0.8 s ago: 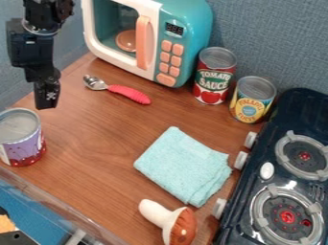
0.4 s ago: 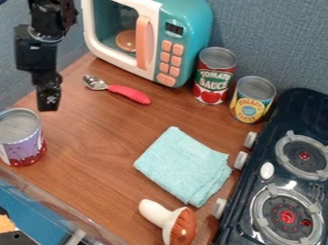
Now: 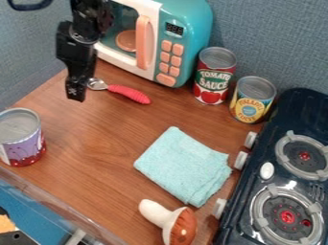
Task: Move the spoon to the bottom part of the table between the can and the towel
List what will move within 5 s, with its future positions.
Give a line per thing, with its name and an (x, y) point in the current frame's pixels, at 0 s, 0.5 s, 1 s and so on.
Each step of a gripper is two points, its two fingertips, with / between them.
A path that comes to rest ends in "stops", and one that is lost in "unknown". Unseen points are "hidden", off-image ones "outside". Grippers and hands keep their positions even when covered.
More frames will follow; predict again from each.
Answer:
red-handled spoon: (117, 90) (117, 90) (117, 90) (118, 90) (119, 90) (119, 90) (116, 100) (112, 113) (109, 126) (100, 154) (95, 166)
black robot gripper: (75, 100)/(86, 86) (90, 100)/(106, 86) (105, 100)/(126, 85) (112, 98)/(132, 85) (113, 96)/(129, 86) (115, 94)/(125, 86) (111, 102)/(122, 98) (107, 113)/(120, 113) (102, 124)/(117, 127) (95, 151)/(110, 156) (86, 159)/(109, 167)

